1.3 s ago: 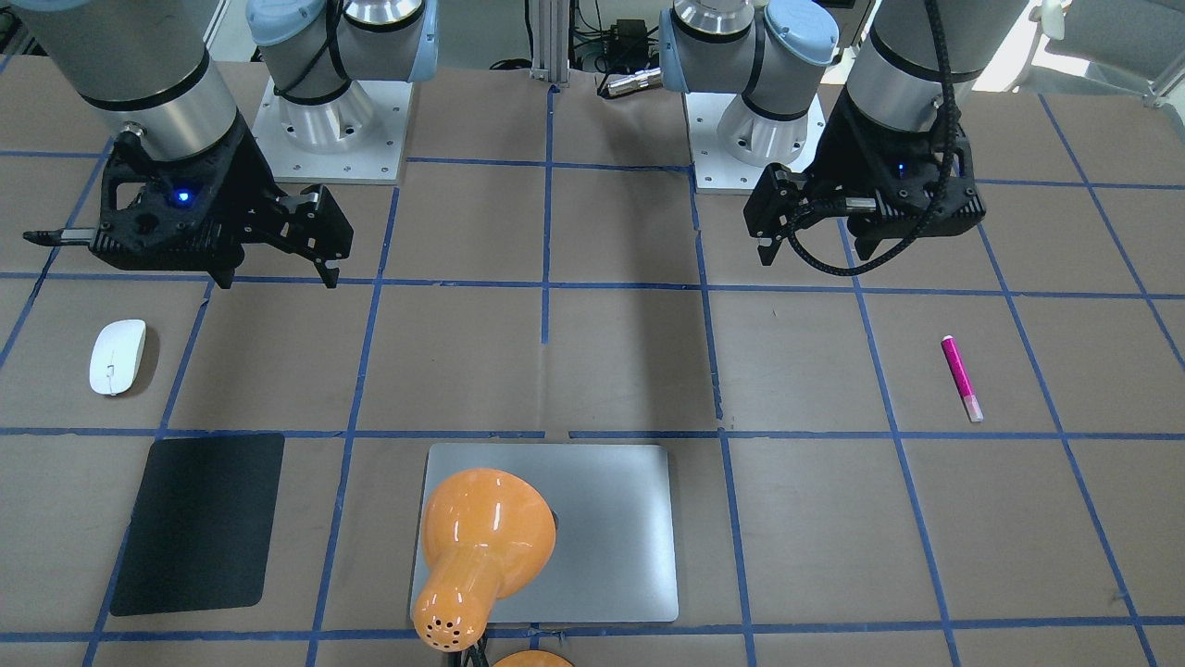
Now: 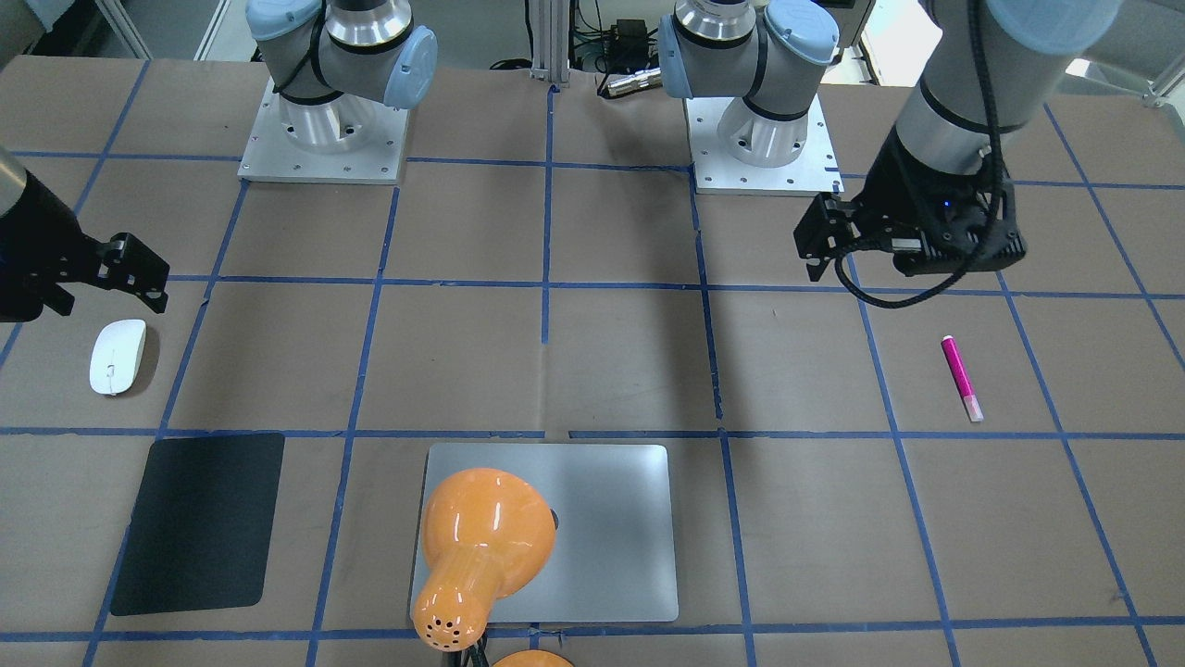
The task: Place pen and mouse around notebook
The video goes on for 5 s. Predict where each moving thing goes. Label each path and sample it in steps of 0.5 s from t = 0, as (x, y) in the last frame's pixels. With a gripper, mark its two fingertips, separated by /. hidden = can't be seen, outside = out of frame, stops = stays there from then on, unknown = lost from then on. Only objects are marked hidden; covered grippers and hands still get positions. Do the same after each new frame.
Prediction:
white computer mouse: (117, 356) (117, 356) (117, 356) (115, 354) (106, 345) (127, 397) (161, 473) (182, 501) (198, 510) stops
pink pen: (961, 378) (961, 378) (961, 378) (961, 378) (961, 375) (878, 373) (761, 371) (658, 357) (559, 339) (548, 349) (546, 351)
robot's left gripper: (901, 271)/(816, 275) (992, 344)/(920, 345) (1004, 378)/(942, 377) (994, 395)/(941, 395) (968, 395)/(958, 395) (944, 389)/(934, 391) (798, 389)/(790, 395) (647, 351)/(642, 359) (580, 341)/(577, 350) (564, 350)/(562, 359) (580, 325)/(563, 361)
robot's right gripper: (163, 307)/(77, 309) (134, 320)/(59, 328) (153, 334)/(86, 344) (155, 345)/(90, 351) (141, 342)/(98, 345) (134, 354)/(85, 356) (181, 462)/(131, 461) (227, 499)/(180, 496) (220, 500)/(155, 495) (207, 402)/(120, 399) (261, 251)/(167, 247)

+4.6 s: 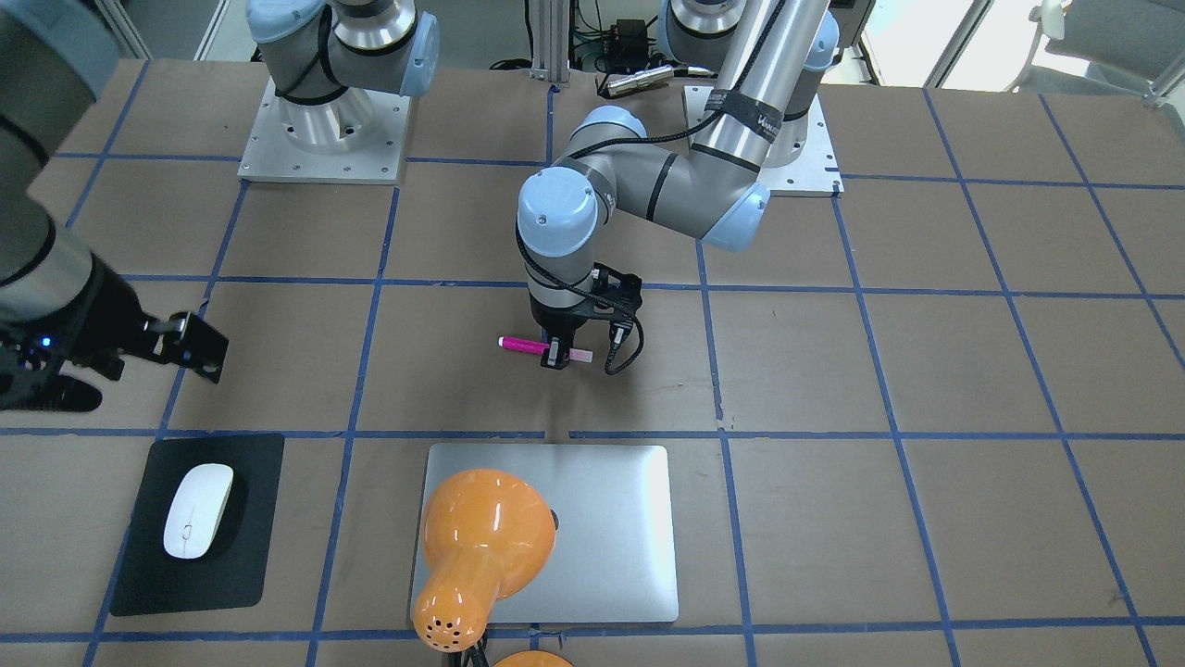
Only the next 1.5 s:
robot's left gripper: (565, 349)/(562, 359) (587, 318)/(563, 360) (677, 279)/(619, 309) (802, 232)/(724, 240)
robot's right gripper: (216, 377)/(126, 374) (266, 243)/(172, 238) (277, 246)/(180, 243) (307, 246)/(211, 242)

